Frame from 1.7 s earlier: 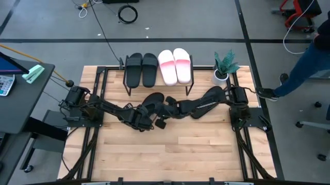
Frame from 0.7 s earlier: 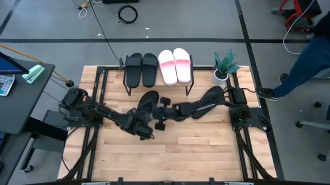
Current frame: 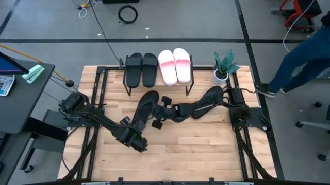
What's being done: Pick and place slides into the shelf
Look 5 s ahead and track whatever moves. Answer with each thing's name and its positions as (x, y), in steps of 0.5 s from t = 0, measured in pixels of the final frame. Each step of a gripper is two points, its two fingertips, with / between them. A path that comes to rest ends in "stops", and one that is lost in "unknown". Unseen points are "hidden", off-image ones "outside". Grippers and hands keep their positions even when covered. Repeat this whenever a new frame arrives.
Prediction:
black flip-flop: (145, 110) (144, 108) (144, 106) (145, 102) (146, 94) (145, 92) (145, 91) stops
robot's left gripper: (138, 129)/(138, 129) (138, 129)/(138, 129) (140, 126)/(140, 126) (141, 120)/(141, 120) (142, 107)/(142, 107) (141, 105)/(141, 105) (145, 107)/(146, 107) (147, 111)/(147, 111) stops
robot's right gripper: (153, 111)/(153, 111) (152, 105)/(152, 105) (152, 112)/(152, 112) (155, 106)/(155, 106) (169, 115)/(169, 115) (186, 120)/(186, 120) (196, 121)/(197, 120) (208, 104)/(211, 101) (211, 97)/(214, 94) (213, 94)/(216, 91) (218, 96)/(221, 94)

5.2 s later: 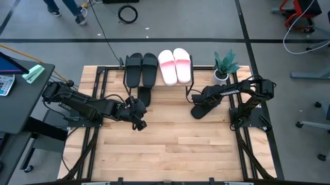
black flip-flop: (207, 102) (197, 110) (187, 117) (175, 114) (163, 112) stops
robot's left gripper: (146, 112)/(147, 112) (146, 112)/(147, 112) (156, 130)/(156, 131) (155, 141)/(154, 143) (159, 136)/(157, 140) (162, 130)/(161, 135) (165, 128)/(163, 134) (166, 124)/(164, 130) (168, 127)/(166, 132) (169, 129)/(167, 133) (170, 128)/(168, 131)
robot's right gripper: (217, 96)/(220, 94) (212, 103)/(212, 103) (190, 104)/(190, 104) (165, 96)/(166, 96) (163, 99)/(163, 99) (163, 98)/(163, 98) (160, 98)/(161, 98) (159, 99)/(159, 99) stops

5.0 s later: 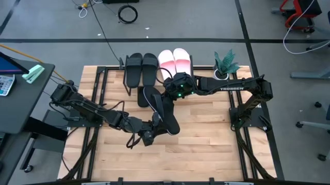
black flip-flop: (161, 110) (161, 111) (160, 113) (157, 119) (157, 118) (157, 117) (159, 117) (165, 118) (169, 115) (171, 104) (171, 96)
robot's left gripper: (170, 128)/(168, 131) (172, 126)/(170, 129) (170, 131)/(170, 132) (168, 132)/(168, 133) (169, 130)/(169, 131) (169, 129)/(169, 130) (170, 123)/(170, 129) (165, 129)/(166, 137) (159, 133)/(160, 139) (150, 135)/(152, 140) (148, 133)/(150, 138)
robot's right gripper: (156, 99)/(156, 98) (155, 98)/(155, 98) (155, 102)/(155, 101) (168, 118)/(168, 114) (177, 135)/(177, 130) (173, 129)/(174, 123) (174, 126)/(174, 124) (182, 129)/(183, 127) (179, 122)/(180, 120) (178, 116)/(179, 115) (174, 104)/(175, 103)

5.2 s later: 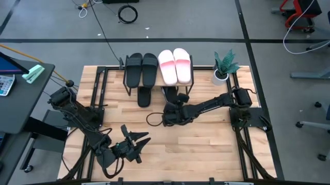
black flip-flop: (170, 95) (168, 94) (163, 95) (163, 98) (164, 98) (164, 98) (164, 97) (164, 96) (164, 93) (164, 90) (163, 89)
robot's left gripper: (148, 133)/(150, 138) (148, 133)/(150, 138) (148, 133)/(150, 138) (148, 133)/(150, 138) (148, 131)/(151, 137) (139, 117)/(142, 121) (140, 113)/(141, 115) (141, 109)/(142, 109) (142, 109)/(142, 109) (141, 109)/(142, 110) (124, 108)/(125, 108)
robot's right gripper: (172, 104)/(174, 102) (168, 108)/(170, 104) (162, 115)/(164, 110) (164, 118)/(165, 112) (163, 118)/(164, 113) (163, 111)/(163, 111) (163, 113)/(163, 113) (163, 110)/(163, 110) (164, 100)/(164, 100) (163, 100)/(163, 100) (177, 112)/(177, 111)

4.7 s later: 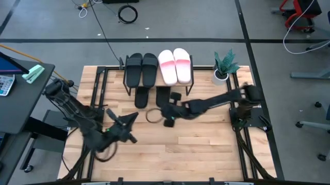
robot's left gripper: (138, 112)/(139, 113) (120, 105)/(121, 107) (130, 122)/(130, 124) (135, 99)/(135, 101) (130, 101)/(130, 102) (124, 103)/(124, 104) (126, 105)/(125, 106) (127, 106)/(126, 107) (127, 107)/(127, 108) (128, 104)/(128, 105) (130, 104)/(130, 105)
robot's right gripper: (163, 106)/(163, 105) (192, 113)/(192, 112) (194, 123)/(194, 122) (209, 111)/(208, 111) (213, 112)/(213, 111) (212, 111)/(212, 110) (210, 114)/(210, 113) (208, 113)/(208, 112) stops

